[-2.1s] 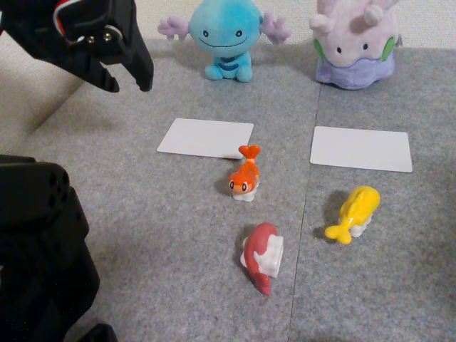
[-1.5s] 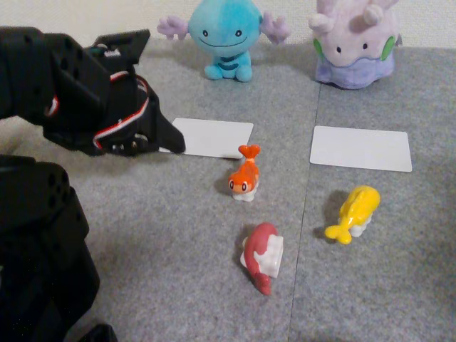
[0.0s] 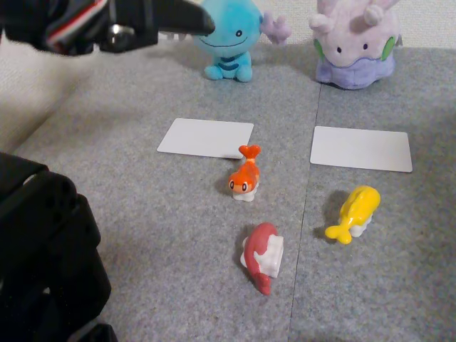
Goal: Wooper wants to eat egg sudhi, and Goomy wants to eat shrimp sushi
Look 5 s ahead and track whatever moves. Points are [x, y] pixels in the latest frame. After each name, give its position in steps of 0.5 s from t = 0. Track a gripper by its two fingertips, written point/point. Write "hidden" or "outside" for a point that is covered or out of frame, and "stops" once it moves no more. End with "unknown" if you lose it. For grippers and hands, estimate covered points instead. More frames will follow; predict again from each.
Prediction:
yellow egg sushi figure: [356, 213] [356, 213] [356, 213] [356, 213] [356, 213] [351, 211] [315, 174] [238, 76] [204, 111] [202, 131] [204, 133]
gripper: [160, 47]/[188, 42] [244, 62]/[273, 62] [324, 168]/[354, 177] [333, 198]/[379, 216] [336, 190]/[381, 207] [332, 219]/[356, 229] [331, 185]/[333, 186] [220, 68]/[222, 69] [190, 109]/[192, 109] [203, 140]/[207, 140] [202, 113]/[237, 114]

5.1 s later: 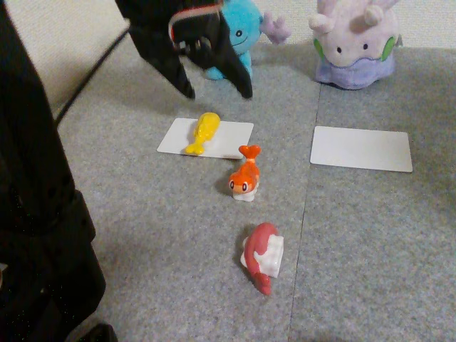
orange shrimp sushi figure: [245, 175] [245, 175] [245, 175] [245, 175] [242, 157] [243, 116] [266, 59] [306, 85] [345, 111] [357, 131] [362, 138]
gripper: [198, 94]/[234, 93] [198, 103]/[243, 99] [213, 173]/[257, 172] [225, 203]/[266, 203] [229, 201]/[232, 201] [240, 137]/[243, 136] [274, 52]/[276, 51] [352, 36]/[355, 35] [360, 114]/[362, 114] [351, 150]/[353, 150] [350, 153]/[386, 154]

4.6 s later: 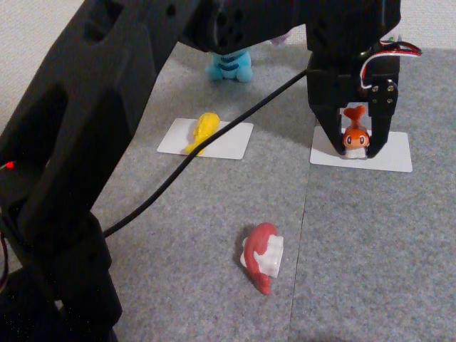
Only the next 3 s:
orange shrimp sushi figure: [356, 135] [364, 138] stops
gripper: [350, 151]/[353, 151] [343, 150]/[380, 152] [269, 36]/[309, 31] [164, 9]/[204, 5] [105, 84]/[142, 82] [119, 139]/[154, 135] [144, 118]/[177, 115]

